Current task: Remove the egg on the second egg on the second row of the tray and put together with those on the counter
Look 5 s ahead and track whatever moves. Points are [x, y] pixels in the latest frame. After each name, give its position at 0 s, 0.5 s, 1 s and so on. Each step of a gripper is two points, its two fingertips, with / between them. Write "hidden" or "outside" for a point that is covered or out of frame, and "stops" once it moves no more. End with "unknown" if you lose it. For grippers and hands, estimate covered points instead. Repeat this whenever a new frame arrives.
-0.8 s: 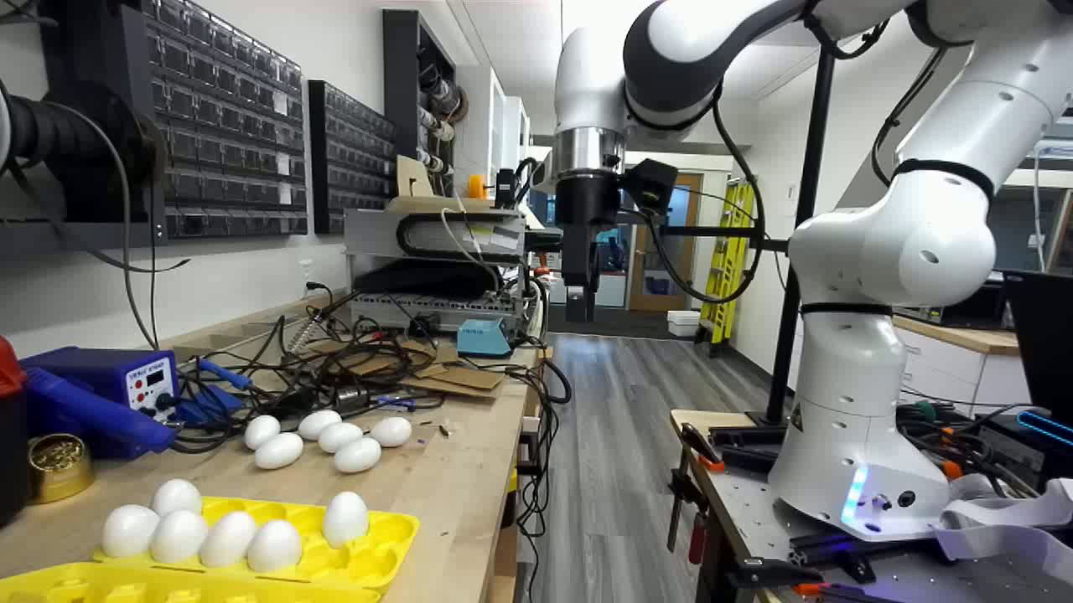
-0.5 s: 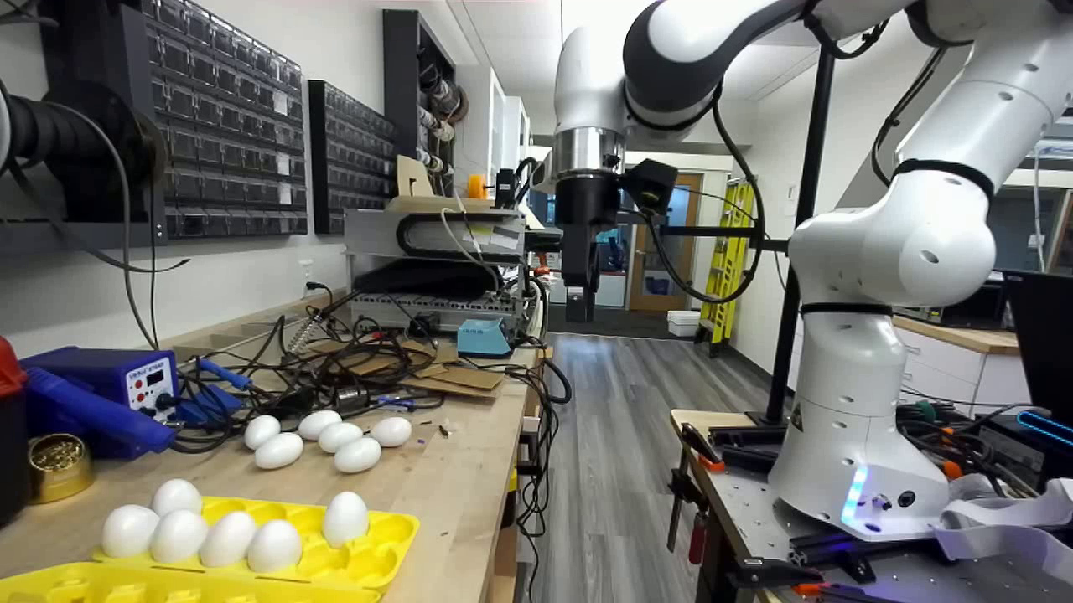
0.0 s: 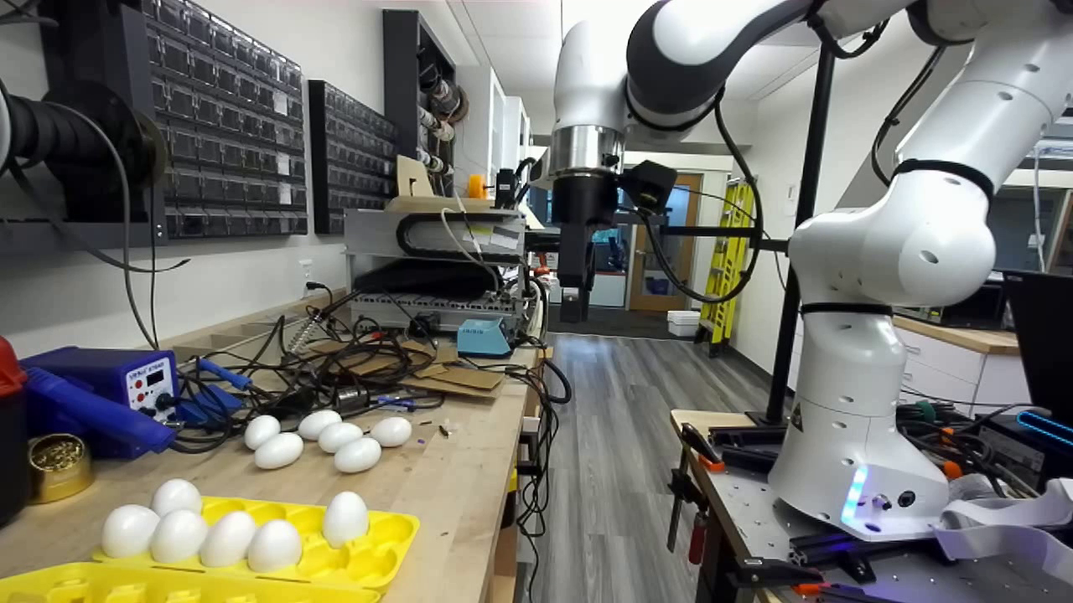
gripper: [578, 319]/[570, 322] [552, 321]/[543, 332] [513, 339]/[503, 363] [470, 358]/[452, 388] [461, 362]/[441, 393] [465, 372]/[447, 405] [455, 401]/[438, 440] [424, 422]/[404, 466] [394, 440]/[373, 489] [375, 461]/[354, 513] [359, 475]/[338, 530]

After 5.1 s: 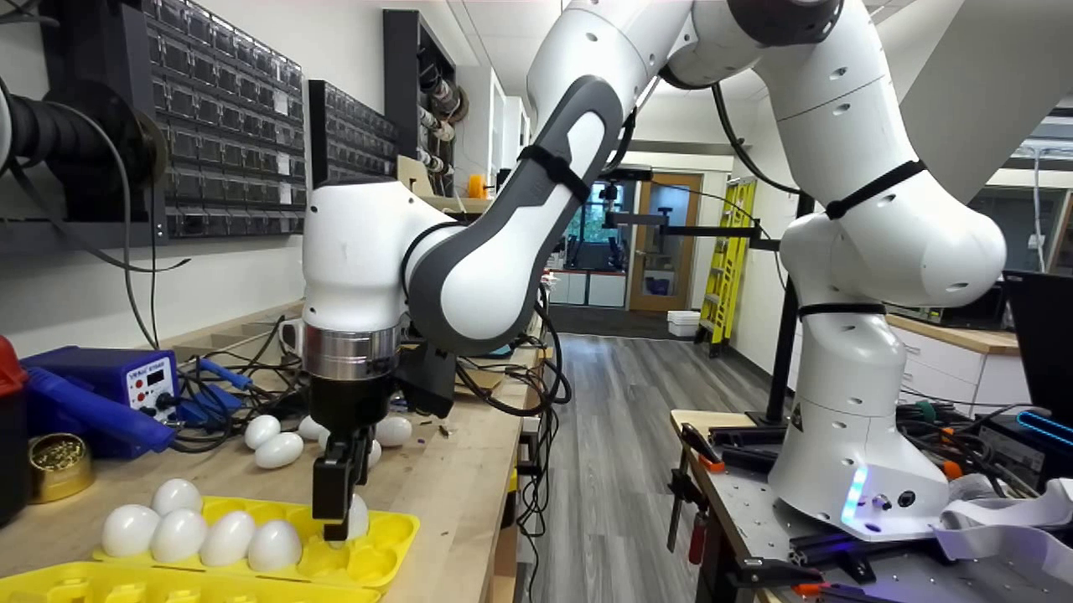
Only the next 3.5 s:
white egg: [345, 519] [342, 514] [344, 502] [353, 479] [362, 456] [368, 449] [368, 459] [369, 469]
gripper: [355, 482]/[336, 534] [345, 504]/[335, 534] [335, 485]/[324, 513] [338, 440]/[326, 465] [361, 429]/[349, 451] [378, 442]/[367, 465] [384, 452]/[374, 476] [385, 437]/[367, 477]

